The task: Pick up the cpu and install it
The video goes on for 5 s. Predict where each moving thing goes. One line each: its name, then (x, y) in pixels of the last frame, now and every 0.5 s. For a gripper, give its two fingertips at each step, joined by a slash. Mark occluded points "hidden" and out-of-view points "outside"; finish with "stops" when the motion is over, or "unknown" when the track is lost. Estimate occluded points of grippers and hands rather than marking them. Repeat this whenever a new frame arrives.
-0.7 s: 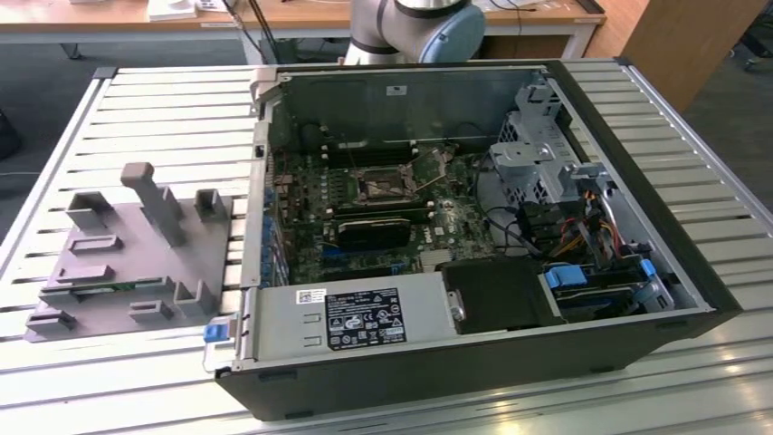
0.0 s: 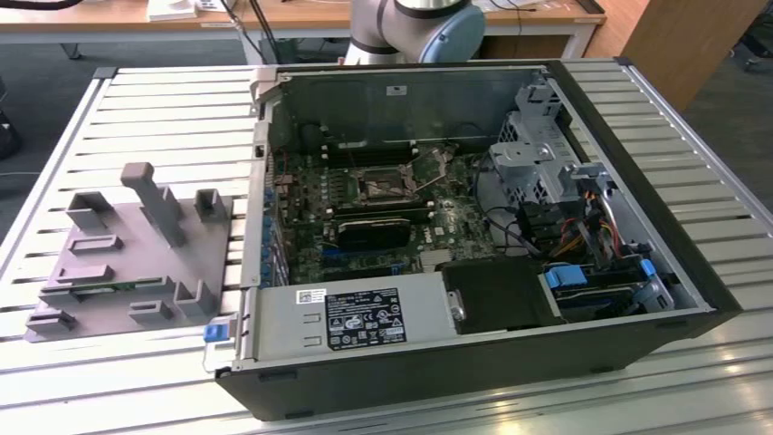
gripper: (13, 170)/outside (19, 176)/outside (25, 183)/outside (31, 189)/outside (34, 192)/outside (29, 187)/outside (24, 182)/outside (17, 174)/outside (10, 167)/outside (7, 164)/outside (1, 157)/outside

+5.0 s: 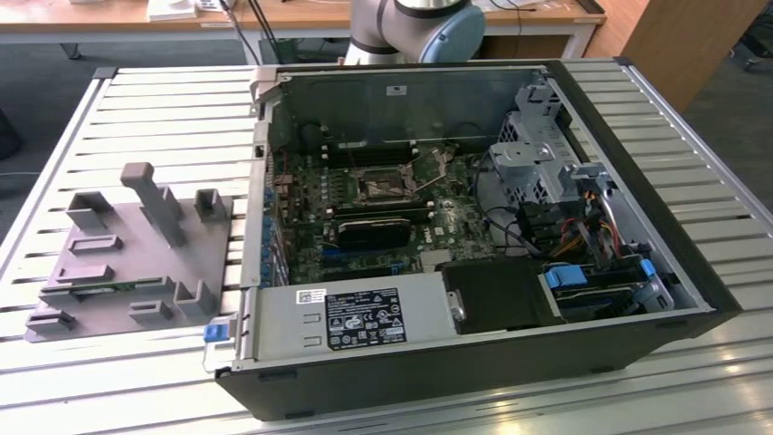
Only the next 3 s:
silver square CPU: hidden hidden hidden (4, 123) (13, 123) (36, 123) (62, 123)
gripper: (1, 157)/outside outside (13, 152)/outside (37, 150)/outside (59, 149)/(7, 152) (84, 148)/(34, 151) (109, 148)/(59, 151)

